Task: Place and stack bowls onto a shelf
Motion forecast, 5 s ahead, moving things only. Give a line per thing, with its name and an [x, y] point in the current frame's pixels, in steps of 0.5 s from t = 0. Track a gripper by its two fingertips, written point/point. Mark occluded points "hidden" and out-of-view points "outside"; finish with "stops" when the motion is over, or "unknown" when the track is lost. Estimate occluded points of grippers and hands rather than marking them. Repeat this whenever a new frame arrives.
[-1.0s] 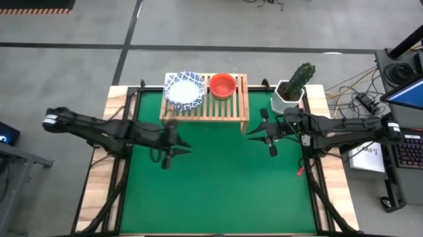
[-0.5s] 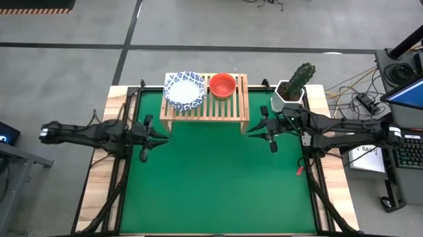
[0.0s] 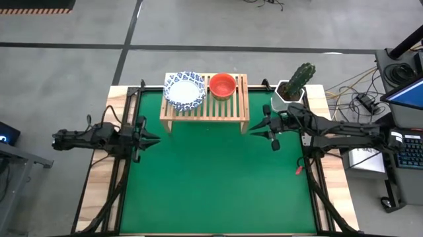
robot's right gripper: [250, 133]/[249, 130] [257, 131]/[257, 128] [263, 132]/[263, 129] [267, 134]/[267, 131] stops

